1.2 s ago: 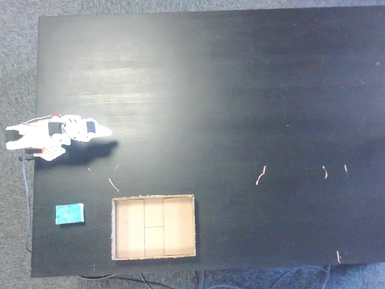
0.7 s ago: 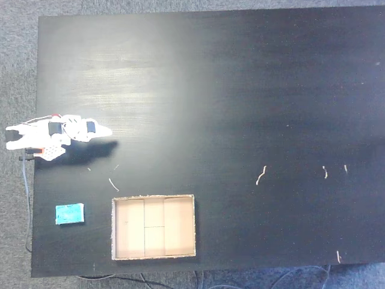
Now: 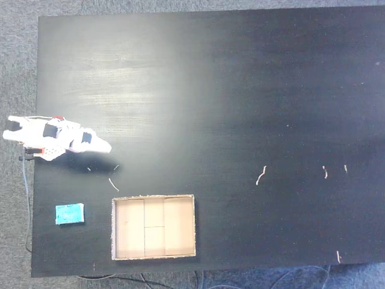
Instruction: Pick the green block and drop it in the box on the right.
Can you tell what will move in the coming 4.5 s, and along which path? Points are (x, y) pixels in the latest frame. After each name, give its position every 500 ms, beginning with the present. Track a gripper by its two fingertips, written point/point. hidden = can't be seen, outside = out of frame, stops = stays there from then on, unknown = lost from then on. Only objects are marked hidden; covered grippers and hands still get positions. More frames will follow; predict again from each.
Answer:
blue-green block: (70, 214) (70, 214) (70, 214) (68, 209) (82, 225) (121, 242) (151, 239) (158, 229) stops
gripper: (112, 149)/(112, 149) (61, 212)/(64, 242) (70, 206)/(77, 234) (69, 198)/(73, 210) (77, 227)/(78, 237) (127, 252)/(129, 258) (149, 224)/(159, 233) (121, 142)/(121, 142) (114, 135)/(114, 135) (113, 130)/(113, 130)

